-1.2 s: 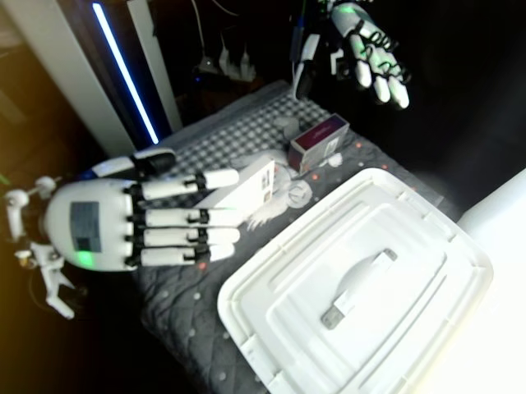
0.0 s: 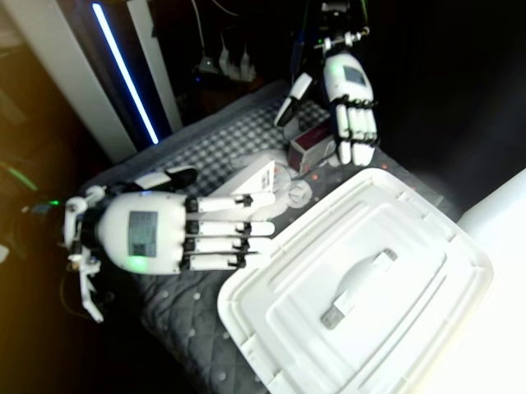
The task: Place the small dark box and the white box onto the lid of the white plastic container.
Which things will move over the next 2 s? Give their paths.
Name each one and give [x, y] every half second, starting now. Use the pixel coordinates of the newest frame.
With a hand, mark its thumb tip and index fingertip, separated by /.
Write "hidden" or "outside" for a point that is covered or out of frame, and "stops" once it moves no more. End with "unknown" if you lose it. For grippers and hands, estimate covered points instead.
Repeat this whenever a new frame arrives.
small dark maroon box: [318, 144] [316, 139] [314, 134] [334, 176] [360, 230]
white box: [235, 197] [232, 192] [229, 187] [257, 243] [292, 316]
left robot hand: [196, 173]/[275, 199] [195, 180]/[254, 198] [194, 187]/[234, 197] [220, 202]/[283, 203] [252, 219]/[348, 210]
right robot hand: [278, 125]/[345, 163] [289, 120]/[330, 158] [301, 115]/[315, 154] [315, 134]/[360, 170] [330, 160]/[421, 191]

